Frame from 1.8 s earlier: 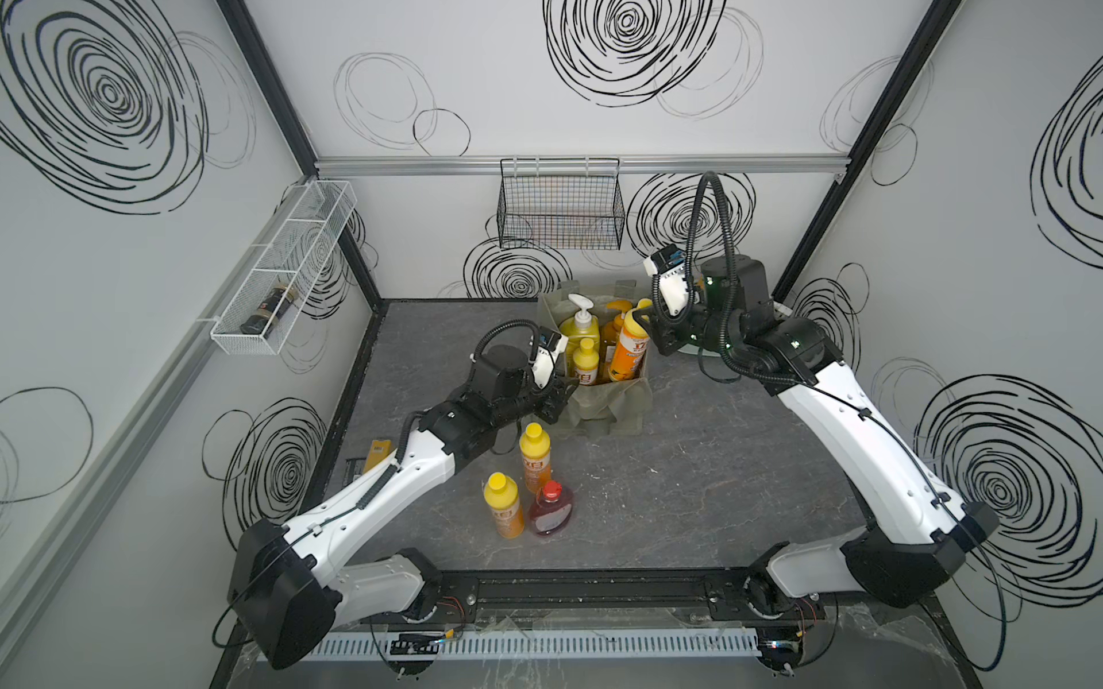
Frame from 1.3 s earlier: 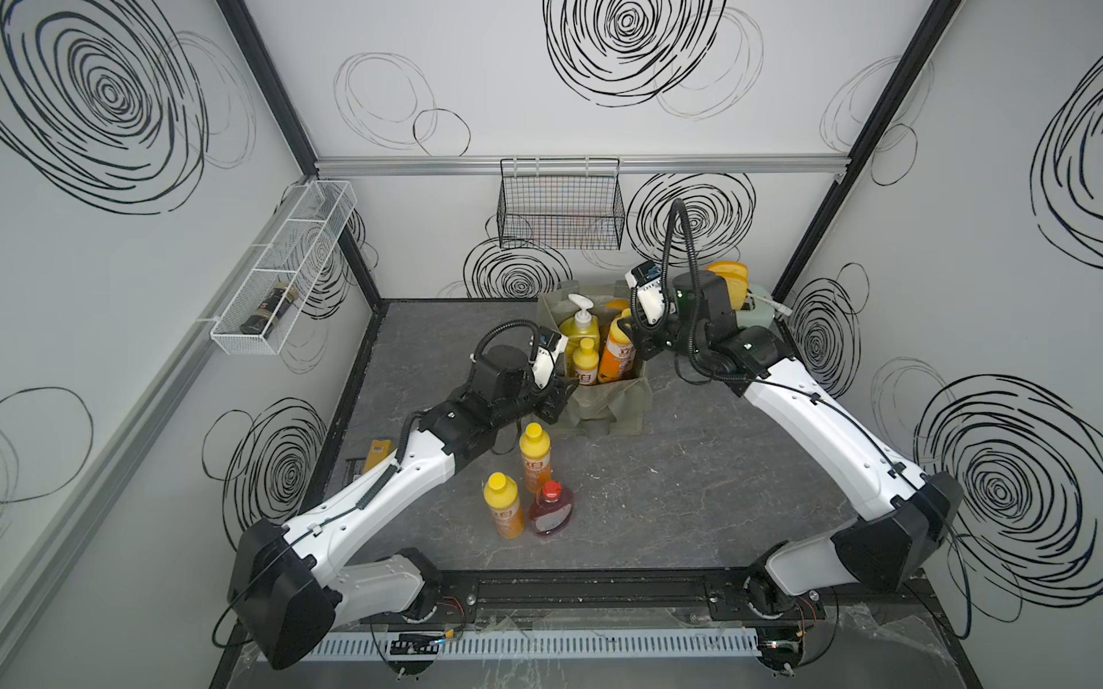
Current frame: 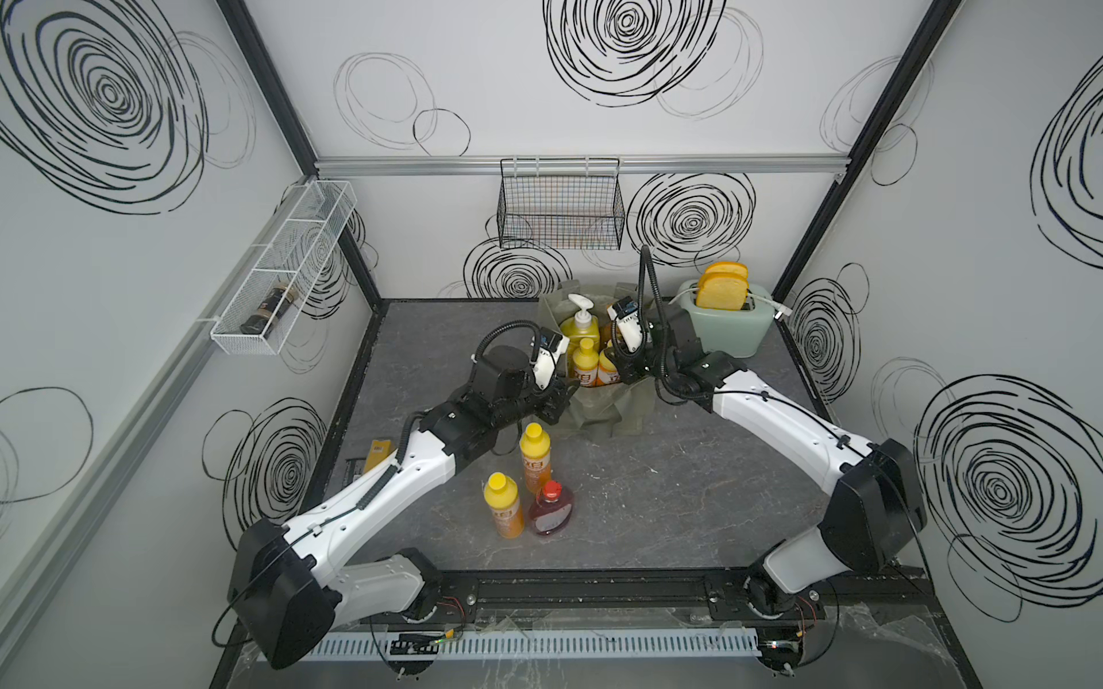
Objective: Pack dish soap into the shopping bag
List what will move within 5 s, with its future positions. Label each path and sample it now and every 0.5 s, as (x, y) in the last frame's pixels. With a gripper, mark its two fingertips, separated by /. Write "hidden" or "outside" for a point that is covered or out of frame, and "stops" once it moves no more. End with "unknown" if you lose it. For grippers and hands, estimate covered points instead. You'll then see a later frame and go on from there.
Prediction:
robot's left gripper: (568, 375)/(581, 383) (568, 375)/(581, 385) (555, 369)/(580, 386) (491, 362)/(535, 387) (491, 413)/(527, 434) (522, 428)/(552, 450) (529, 423)/(554, 441) (532, 427)/(548, 437) (536, 425)/(547, 433) (537, 424)/(549, 432) (539, 407)/(550, 417)
robot's right gripper: (605, 352)/(615, 346) (593, 347)/(613, 336) (621, 334)/(651, 320) (637, 382)/(669, 368) (649, 382)/(681, 365) (665, 399)/(699, 382) stops

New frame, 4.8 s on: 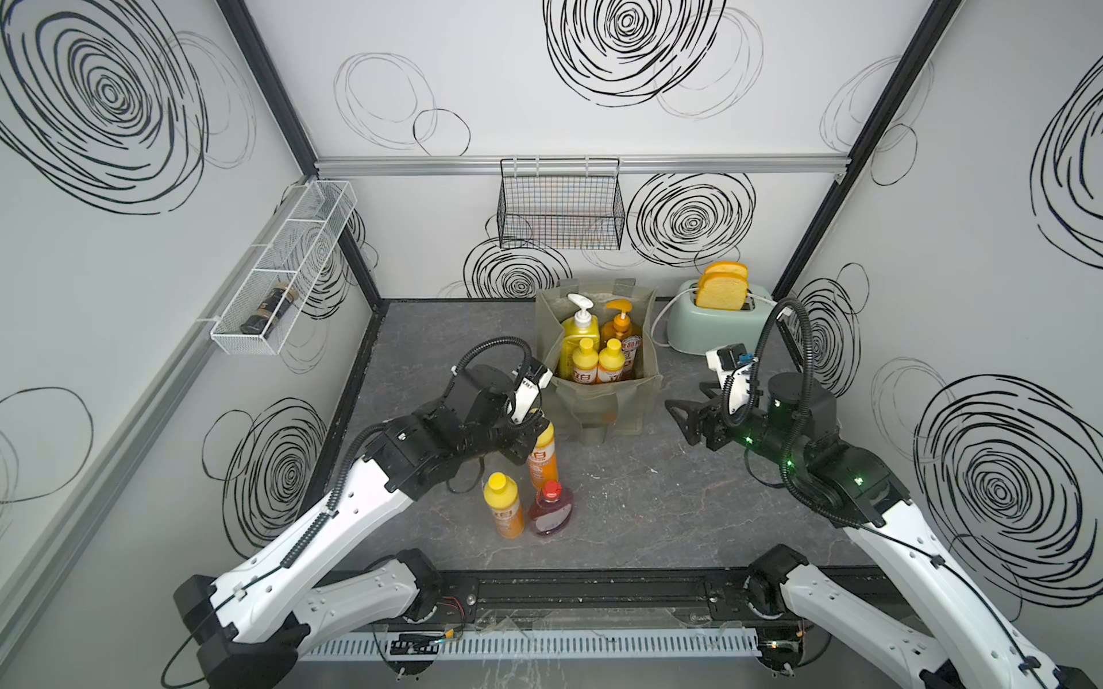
orange dish soap bottle with yellow cap: (541, 455) (545, 435) (558, 422) (574, 411) (588, 398) (592, 368) (611, 349) (639, 341) (641, 346) (641, 353) (638, 358)
robot's left gripper: (538, 415)/(550, 424) (539, 401)/(550, 412) (552, 386)/(563, 398) (566, 373)/(576, 386) (578, 360)/(588, 372) (575, 330)/(587, 342) (600, 307)/(612, 317) (635, 303)/(646, 313) (645, 306)/(656, 317) stops
robot's right gripper: (666, 403)/(699, 387) (664, 395)/(698, 380) (658, 385)/(692, 371) (654, 379)/(688, 367) (654, 365)/(688, 354) (652, 371)/(685, 361) (653, 387)/(686, 376) (653, 393)/(686, 382) (655, 394)/(686, 382) (655, 396)/(684, 384) (662, 387)/(688, 379)

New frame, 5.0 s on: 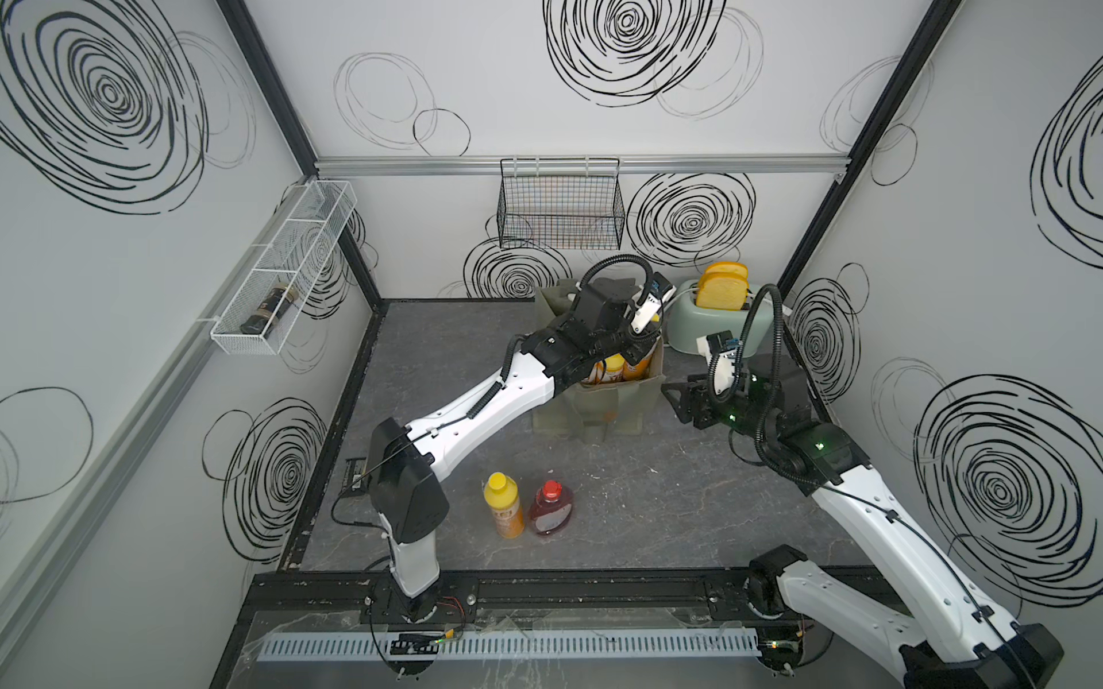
robot's left gripper: (648, 312)/(658, 322) (639, 325)/(649, 334) (638, 326)/(647, 336) (635, 331)/(646, 341) (634, 303)/(662, 330) (558, 283)/(601, 305) (519, 329)/(554, 340) (521, 356)/(548, 365) (540, 374)/(542, 375) (552, 376)/(553, 376) (538, 373)/(559, 379)
robot's right gripper: (662, 387)/(688, 379) (670, 371)/(692, 365) (669, 371)/(691, 365) (669, 370)/(692, 364) (669, 369)/(692, 363) (661, 341)/(687, 335) (628, 342)/(657, 334) (647, 341)/(678, 332) (643, 347)/(658, 342) (660, 338)/(661, 338) (660, 342)/(665, 340)

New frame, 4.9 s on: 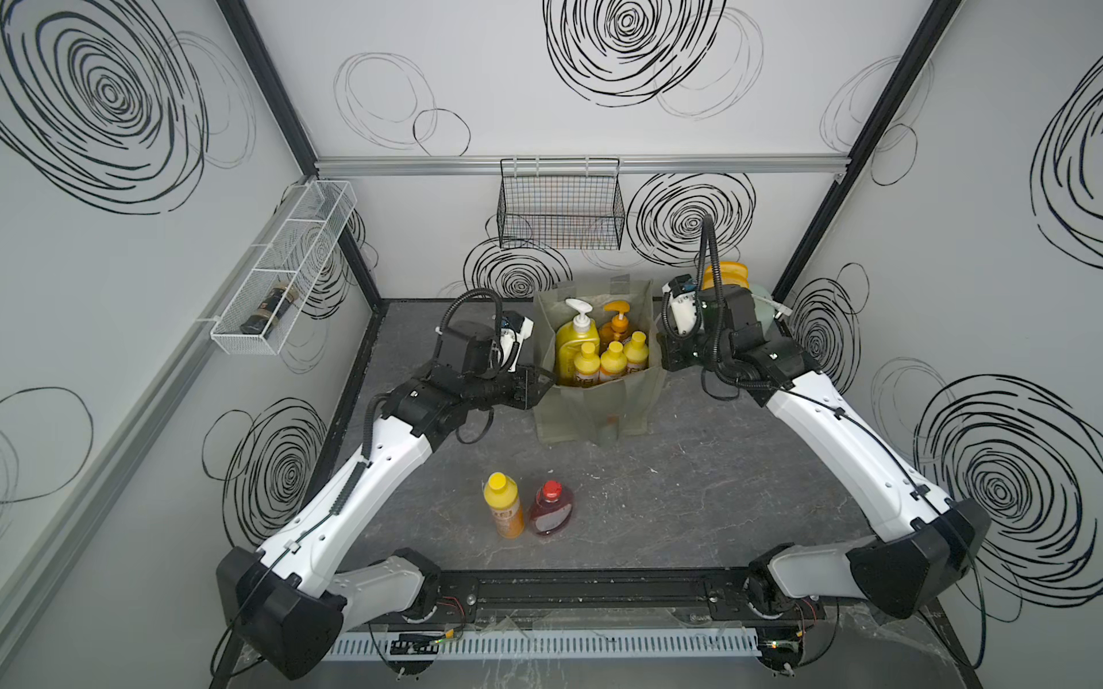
robot's left gripper: (544, 375)/(557, 379) (529, 384)/(554, 392) (521, 380)/(553, 393) (480, 370)/(513, 376) (465, 393)/(497, 394) (462, 389)/(495, 389) stops
robot's right gripper: (660, 337)/(661, 336) (652, 363)/(675, 354) (638, 383)/(660, 370) (588, 423)/(606, 399) (544, 459)/(556, 430) (512, 488)/(522, 454) (498, 497)/(506, 464) (491, 501)/(499, 470) (491, 498)/(497, 472) (490, 496)/(495, 472) (490, 490)/(493, 473)

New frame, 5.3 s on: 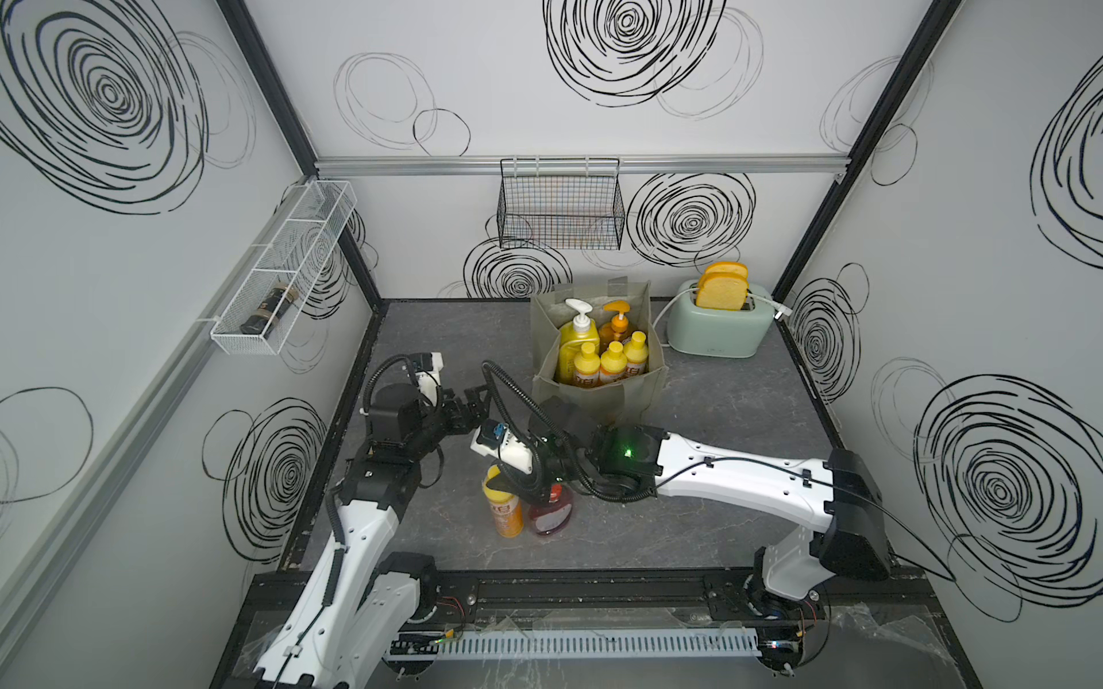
orange dish soap bottle with yellow cap: (503, 503) (536, 480) (570, 457) (599, 438) (615, 430) (617, 413) (603, 378) (587, 345) (575, 344) (567, 350) (562, 356)
robot's left gripper: (456, 387)/(492, 386) (454, 387)/(492, 386) (480, 366)/(513, 368) (533, 368)/(552, 373) (544, 384)/(553, 387) (550, 392)/(554, 393) (550, 393)/(553, 394) (549, 394)/(553, 395) (548, 393)/(551, 394) (547, 391)/(549, 392) (539, 387)/(549, 390)
robot's right gripper: (489, 484)/(493, 468) (495, 449)/(501, 434) (548, 407)/(556, 394) (602, 417)/(610, 404) (632, 414)/(641, 401) (631, 387)/(639, 371) (597, 354)/(607, 339) (592, 309)/(602, 297) (568, 309)/(577, 298) (562, 319)/(572, 309) (552, 324)/(561, 314)

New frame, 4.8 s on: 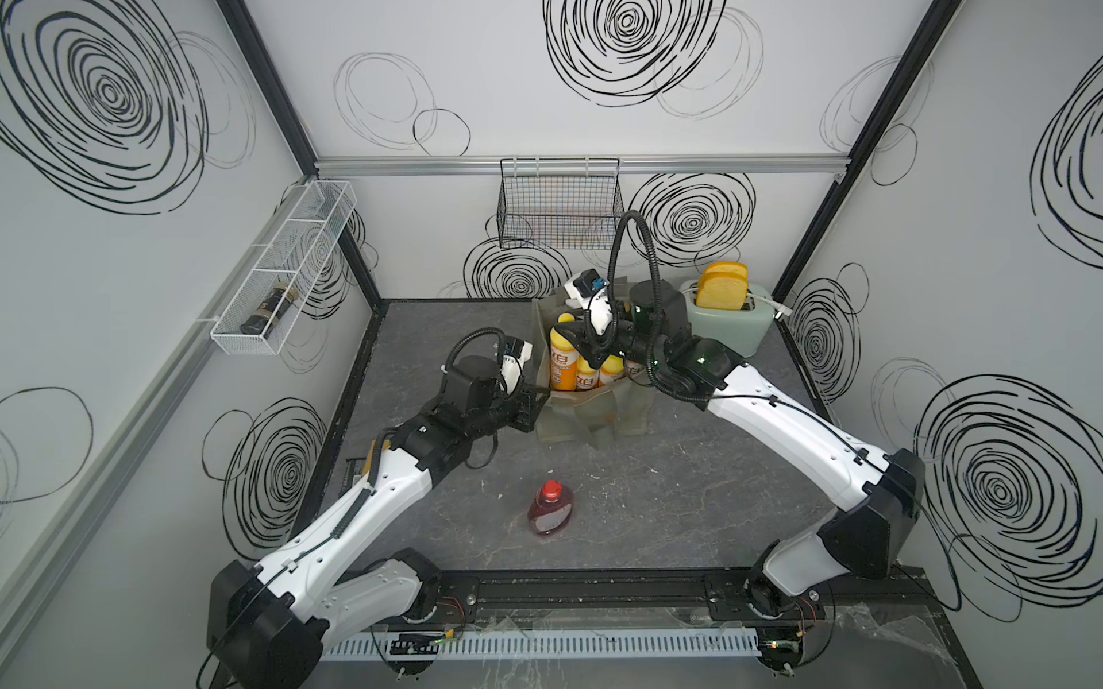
robot's left gripper: (542, 388)/(550, 391) (529, 386)/(548, 393) (528, 390)/(548, 398) (528, 392)/(549, 400) (526, 393)/(549, 402) (525, 392)/(549, 402) (529, 357)/(557, 366) (545, 370)/(556, 373) (552, 356)/(553, 356) (532, 360)/(559, 368) (497, 377)/(534, 390)
robot's right gripper: (557, 325)/(567, 314) (550, 327)/(560, 317) (550, 335)/(559, 326) (552, 349)/(561, 341) (550, 352)/(560, 344) (551, 338)/(572, 322) (650, 314)/(677, 305) (658, 357)/(680, 351) (659, 354)/(675, 349) (649, 349)/(671, 342) (633, 360)/(659, 348)

